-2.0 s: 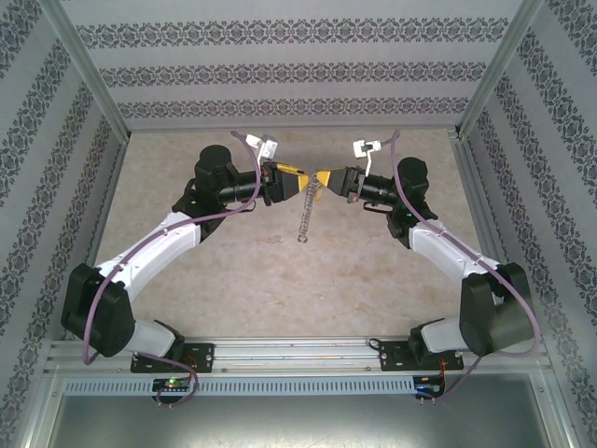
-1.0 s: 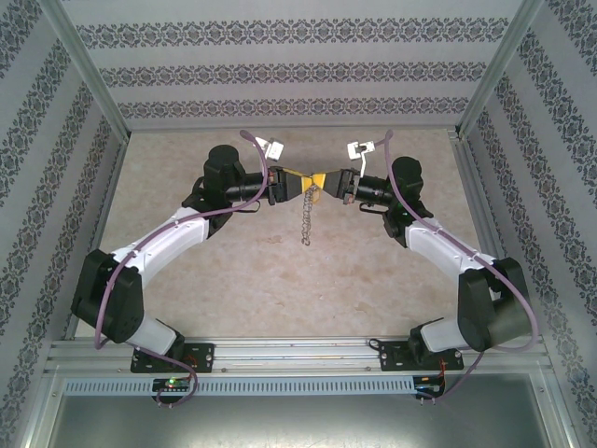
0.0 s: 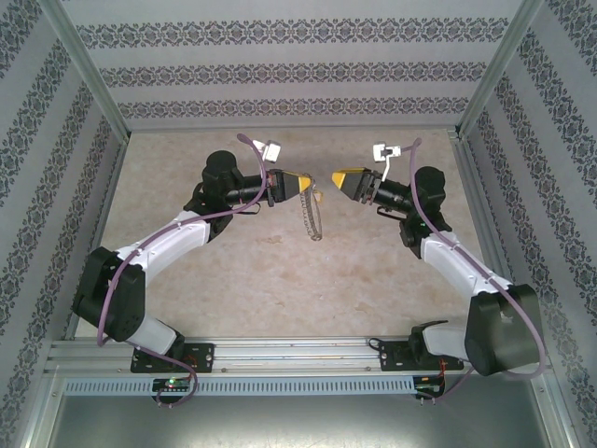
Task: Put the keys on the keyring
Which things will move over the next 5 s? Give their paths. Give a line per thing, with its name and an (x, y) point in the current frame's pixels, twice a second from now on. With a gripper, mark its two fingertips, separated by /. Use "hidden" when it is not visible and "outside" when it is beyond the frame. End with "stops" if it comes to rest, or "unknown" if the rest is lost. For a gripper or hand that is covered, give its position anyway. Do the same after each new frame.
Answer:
large metal keyring with small rings: (312, 207) (312, 206) (311, 204) (310, 203) (308, 203) (307, 201) stops
key with yellow tag: (318, 194) (318, 191) (318, 189) (318, 187) (315, 189) (314, 188) stops
robot's left gripper: (309, 181)/(309, 181) (309, 177)/(309, 177) (310, 176)/(310, 176) (311, 175)/(311, 175) (308, 174)/(308, 174) stops
robot's right gripper: (333, 176)/(336, 173) (319, 200)/(324, 194) (314, 196)/(320, 190) (313, 198)/(313, 198) (308, 204)/(309, 204) (297, 208)/(300, 203) (320, 211)/(326, 202) (313, 202)/(321, 192) (302, 196)/(305, 193) (300, 196)/(300, 195) (297, 196)/(300, 192)

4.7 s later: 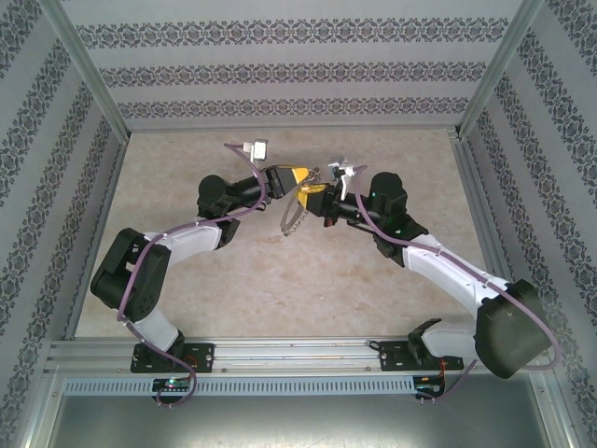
large metal keyring with small rings: (299, 202) (304, 200) (309, 199) (308, 199) (308, 200) (308, 200) (307, 206) (305, 211) (305, 214) stops
key with yellow tag: (313, 183) (314, 184) (314, 185) (314, 185) (315, 186) (315, 187) (314, 191) (314, 195) (313, 197) stops
robot's left gripper: (307, 170)/(307, 171) (306, 170)/(306, 170) (307, 169)/(307, 169) (307, 169)/(307, 169) (307, 169)/(307, 169) (307, 168)/(307, 168) (303, 165)/(303, 167) (296, 167)/(299, 171) (299, 182)/(301, 185) (306, 186)/(307, 188) (308, 187)/(308, 188)
robot's right gripper: (298, 195)/(299, 194) (307, 198)/(313, 192) (329, 181)/(335, 176) (321, 168)/(324, 167) (313, 171)/(316, 170) (314, 169)/(314, 169) (316, 171)/(316, 171) (314, 179)/(314, 179) (311, 184)/(311, 184) stops

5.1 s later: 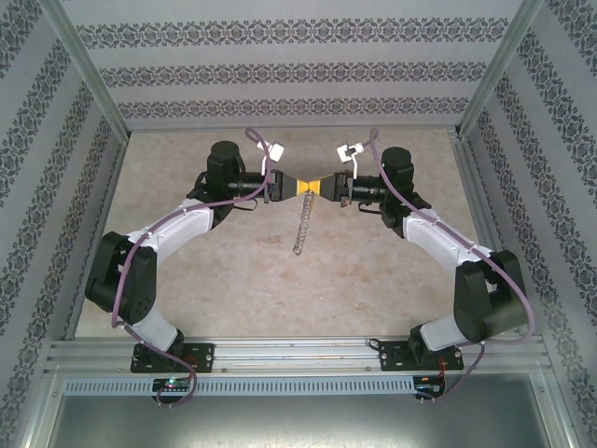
robot's right gripper: (309, 186)/(309, 185) (315, 182)/(317, 179) (319, 197)/(323, 192) (313, 201)/(314, 199) (316, 204)/(317, 204) (318, 206)/(322, 202) (311, 212)/(315, 207) (310, 205)/(311, 205) (316, 203)/(316, 202) (314, 203)/(320, 197) (329, 212)/(339, 202)

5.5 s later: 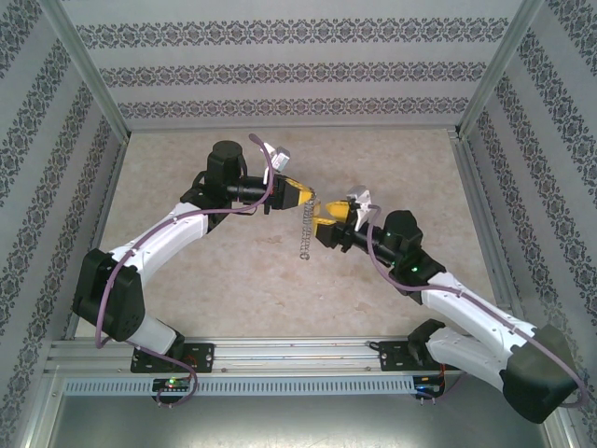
robot's right gripper: (313, 220)/(325, 208) (308, 210)/(322, 200) (319, 205)/(320, 205) (323, 208)/(323, 207) (322, 203)/(323, 202) (316, 207)/(316, 206) (321, 208)/(322, 207) (323, 212)/(323, 211) (315, 213)/(316, 212) (322, 209)/(323, 208) (326, 206)/(327, 205)

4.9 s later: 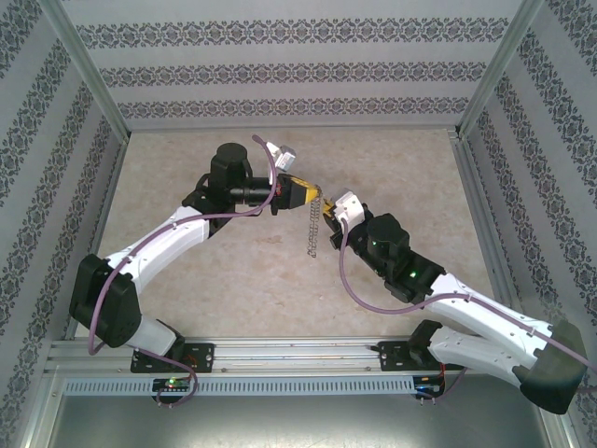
robot's right gripper: (326, 205)/(328, 205) (319, 206)/(320, 205) (321, 204)/(322, 203) (333, 200)/(334, 199) (328, 194)/(329, 193) (332, 190)/(333, 189) (336, 190)/(337, 190) (337, 195)/(338, 194) (334, 199)/(335, 198) stops

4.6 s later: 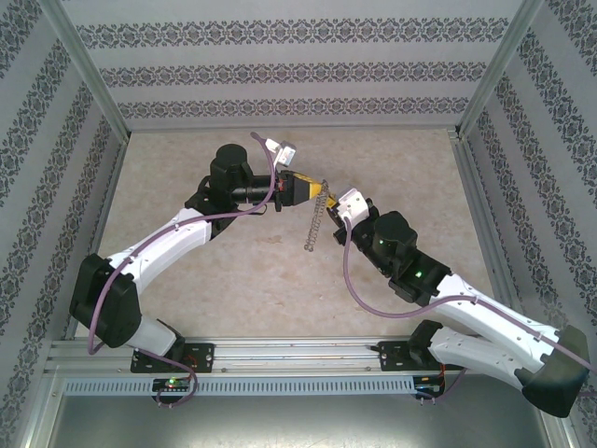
key with yellow tag: (330, 200) (331, 199) (333, 202) (329, 201) (324, 200) (320, 200) (319, 196) stops
robot's left gripper: (320, 187)/(320, 187) (320, 186)/(320, 186) (321, 187)/(321, 187) (320, 187)/(320, 187) (320, 187)/(320, 187) (311, 184)/(311, 184) (308, 181)/(308, 181) stops
robot's right gripper: (330, 198)/(331, 198) (331, 197)/(332, 196) (332, 202)/(333, 202) (324, 208)/(325, 207) (320, 208)/(321, 207) (321, 209)/(332, 201) (347, 196)/(359, 189) (324, 188)/(332, 180) (317, 184)/(324, 178) (312, 181)/(313, 180) (315, 180)/(316, 180)

